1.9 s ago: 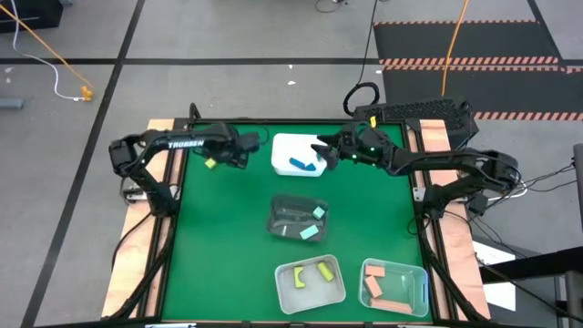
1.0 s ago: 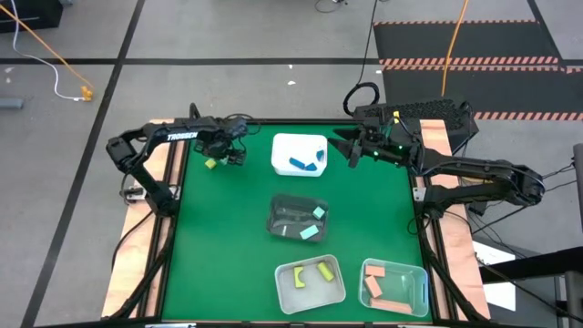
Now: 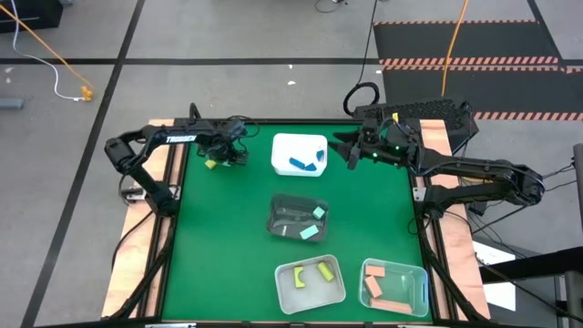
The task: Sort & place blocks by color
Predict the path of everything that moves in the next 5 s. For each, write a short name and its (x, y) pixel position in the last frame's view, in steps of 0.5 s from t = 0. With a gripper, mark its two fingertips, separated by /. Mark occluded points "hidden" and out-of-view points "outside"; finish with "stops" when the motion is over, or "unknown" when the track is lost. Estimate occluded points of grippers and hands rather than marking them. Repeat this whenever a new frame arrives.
light teal cube: (225, 161) (258, 144) hidden hidden (304, 178) (304, 178) (307, 180) (311, 192) (309, 205) (306, 209) (301, 218)
robot's left gripper: (225, 160)/(231, 161) (254, 142)/(260, 142) (294, 153)/(294, 152) (307, 170)/(307, 168) (308, 177)/(308, 175) (308, 175)/(308, 173) (308, 174)/(308, 171) (308, 171)/(309, 170) (309, 169)/(309, 170) (308, 170)/(310, 172) (295, 180)/(299, 182)
robot's right gripper: (328, 141)/(333, 133) (324, 157)/(328, 145) (323, 164)/(324, 148) (308, 181)/(310, 163) (303, 181)/(306, 162) (303, 177)/(304, 168) (304, 182)/(304, 174) (313, 195)/(313, 188) (307, 213)/(307, 208) (303, 217)/(305, 210) (302, 213)/(305, 204)

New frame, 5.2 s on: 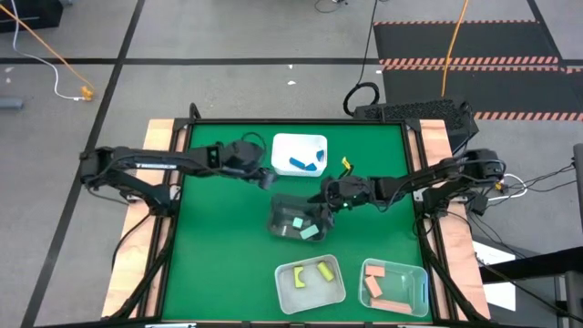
yellow cube: hidden hidden (210, 163) (212, 165) (218, 174) (225, 182) (227, 183) hidden hidden hidden hidden
robot's left gripper: (275, 175)/(281, 178) (215, 163)/(226, 166) (204, 159)/(215, 160) (202, 161)/(212, 163) (212, 175)/(222, 177) (218, 180)/(226, 186) (228, 176)/(235, 183) (230, 182)/(236, 189) (232, 182)/(238, 190) (235, 185)/(240, 189) (272, 168)/(276, 170)
robot's right gripper: (302, 212)/(305, 202) (302, 199)/(306, 189) (302, 195)/(306, 185) (302, 195)/(306, 185) (303, 189)/(307, 179) (303, 189)/(307, 179) (303, 189)/(307, 179) (303, 189)/(307, 179) (303, 189)/(307, 179) (304, 190)/(308, 180) (301, 187)/(304, 176)

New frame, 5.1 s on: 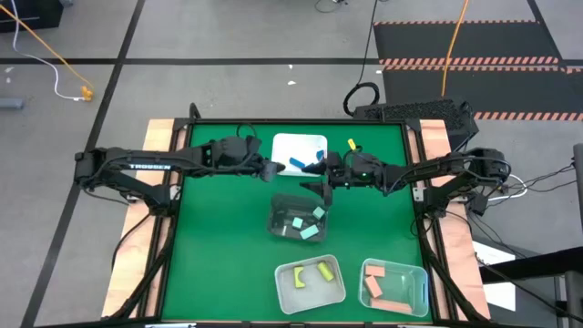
yellow cube: hidden hidden (299, 188) (301, 187) (302, 185) (302, 183) (304, 184) (311, 197) (318, 210) (315, 235) (310, 275)
robot's left gripper: (281, 165)/(284, 166) (293, 176)/(294, 176) (303, 184)/(304, 184) (303, 180)/(305, 180) (303, 182)/(304, 181) (305, 180)/(306, 180) (306, 181)/(308, 181) (305, 182)/(308, 180) (308, 190)/(310, 194) (302, 199)/(301, 207) (287, 220)/(282, 232)
robot's right gripper: (299, 183)/(301, 171) (299, 192)/(300, 173) (299, 193)/(301, 174) (299, 195)/(300, 176) (299, 194)/(301, 177) (300, 189)/(301, 179) (300, 190)/(300, 179) (300, 191)/(300, 183) (313, 215)/(312, 208) (314, 237)/(313, 230) (302, 284)/(301, 277)

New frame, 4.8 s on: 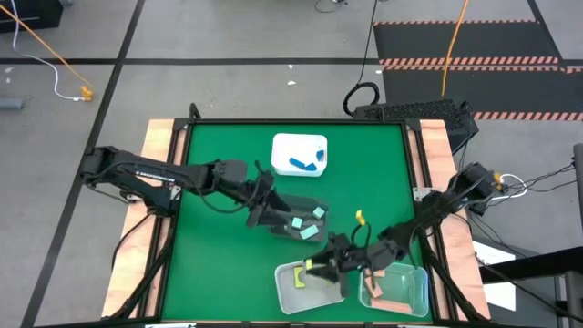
yellow cube: (310, 264) (311, 286) stops
robot's left gripper: (291, 211)/(288, 222) (279, 237)/(272, 249) (273, 250)/(264, 264) (275, 236)/(267, 251) (244, 192)/(242, 208) (219, 179)/(215, 192) (228, 179)/(223, 191) stops
robot's right gripper: (306, 267)/(305, 261) (307, 293)/(307, 285) (307, 294)/(307, 281) (314, 287)/(310, 269) (329, 248)/(327, 231) (343, 226)/(340, 212) (350, 219)/(348, 204) (354, 219)/(352, 205) (352, 216)/(352, 201) (353, 216)/(352, 201) (359, 201)/(358, 187)

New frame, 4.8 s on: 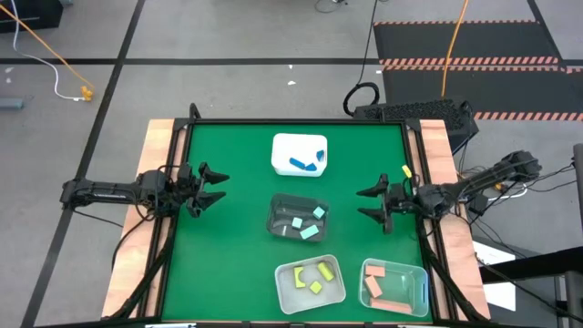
robot's left gripper: (230, 178)/(226, 194) (221, 172)/(216, 187) (218, 157)/(216, 171) (203, 132)/(208, 142) (199, 128)/(206, 137) stops
robot's right gripper: (356, 211)/(355, 196) (366, 175)/(368, 163) (399, 129)/(406, 124) (434, 112)/(446, 113) (440, 111)/(452, 113) stops

